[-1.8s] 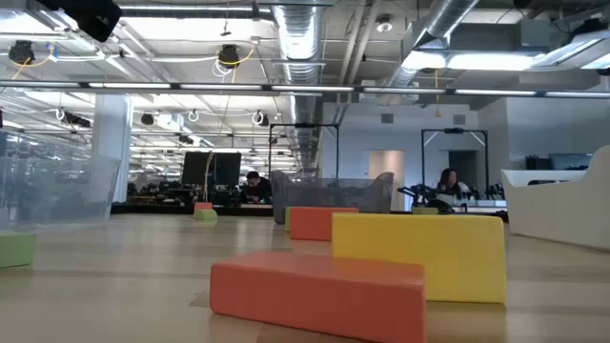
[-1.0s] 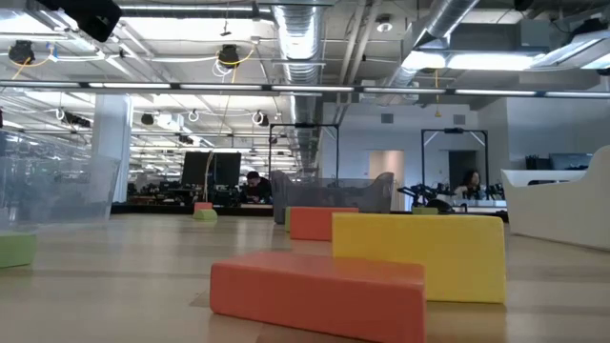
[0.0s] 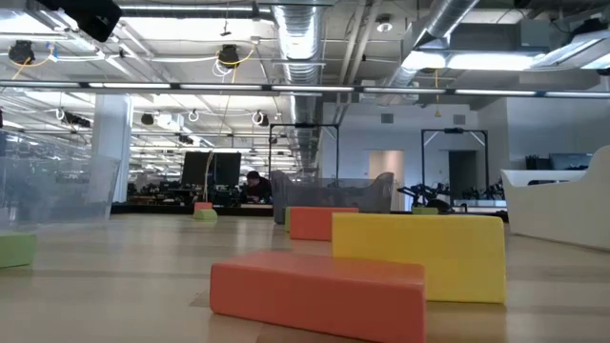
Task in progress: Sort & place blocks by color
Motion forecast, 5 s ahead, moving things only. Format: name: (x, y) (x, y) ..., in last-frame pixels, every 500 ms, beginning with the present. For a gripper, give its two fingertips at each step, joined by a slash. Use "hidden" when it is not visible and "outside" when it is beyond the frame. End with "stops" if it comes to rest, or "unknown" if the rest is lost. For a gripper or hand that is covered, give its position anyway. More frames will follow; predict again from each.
robot's right gripper: outside outside outside (430, 47)/(435, 54) (432, 121)/(438, 120) (427, 165)/(434, 164) (424, 198)/(435, 196) (416, 206)/(430, 205) (407, 203)/(424, 203) (415, 210)/(434, 209) (417, 216)/(436, 215)

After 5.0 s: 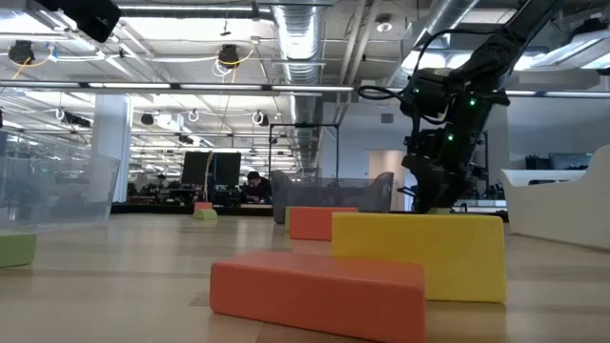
green wedge block: (435, 214) (435, 214) (407, 183) (379, 152) (352, 121) (359, 128) (354, 155) hidden hidden hidden hidden
robot's right gripper: (417, 216)/(436, 215) (419, 217)/(436, 217) (420, 208)/(428, 208) (374, 122)/(379, 127) (344, 122)/(350, 128) (359, 139)/(365, 145) (348, 153)/(353, 157) (341, 204)/(347, 205) (339, 201)/(349, 203) (352, 106)/(360, 115) (399, 108)/(406, 114)

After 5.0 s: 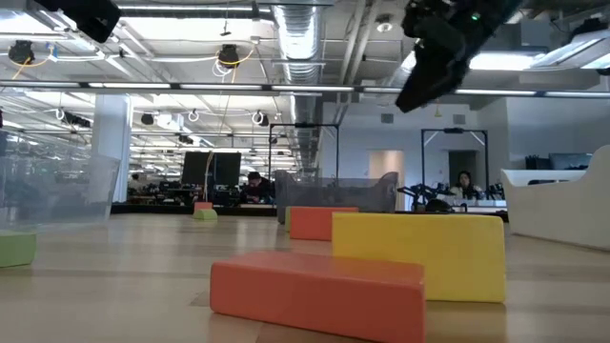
red block: (203, 210) (203, 210) (203, 210) (203, 210) (203, 210) (203, 210) (203, 210) (203, 210) (203, 210) (202, 209) (203, 192)
robot's left gripper: (119, 19)/(119, 19) (119, 19)/(119, 19) (127, 19)/(127, 19) outside (244, 2)/(244, 1) (213, 81)/(229, 78) (209, 139)/(229, 136) (193, 183)/(215, 181) (196, 204)/(218, 205) (191, 210)/(210, 213) (203, 208)/(210, 209)
robot's right gripper: (396, 107)/(403, 113) (408, 59)/(414, 71) (414, 16)/(415, 31) outside/(423, 17) outside/(441, 20) outside/(440, 25) (447, 2)/(439, 27) (447, 3)/(439, 28) (446, 5)/(439, 29) (446, 6)/(439, 30) (446, 11)/(440, 34)

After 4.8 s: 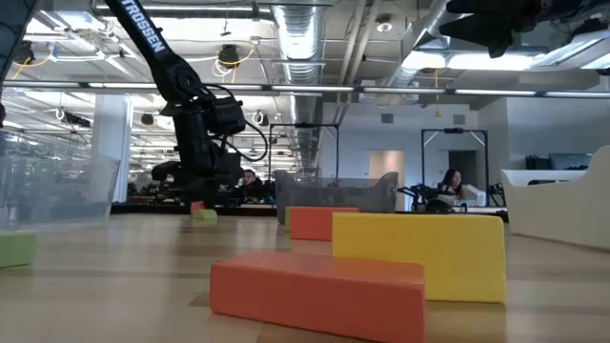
red block: (200, 209) (208, 160) (143, 152) (79, 143) (25, 146) (16, 191) (21, 211) stops
robot's left gripper: (200, 211)/(207, 212) (208, 156)/(214, 157) (143, 94)/(145, 89) (37, 122)/(39, 122) (34, 143)/(33, 143) (16, 194)/(20, 193) (28, 155)/(31, 148) (168, 67)/(170, 53) (223, 14)/(223, 14) (251, 50)/(251, 50) (264, 56)/(264, 56)
robot's right gripper: (446, 8)/(439, 32) (445, 19)/(440, 39) (444, 23)/(441, 43) (444, 24)/(441, 44) (444, 24)/(441, 44) (445, 24)/(441, 44) (447, 33)/(443, 52) (442, 44)/(441, 60) (436, 52)/(439, 66) (430, 64)/(435, 78) (446, 117)/(461, 125)

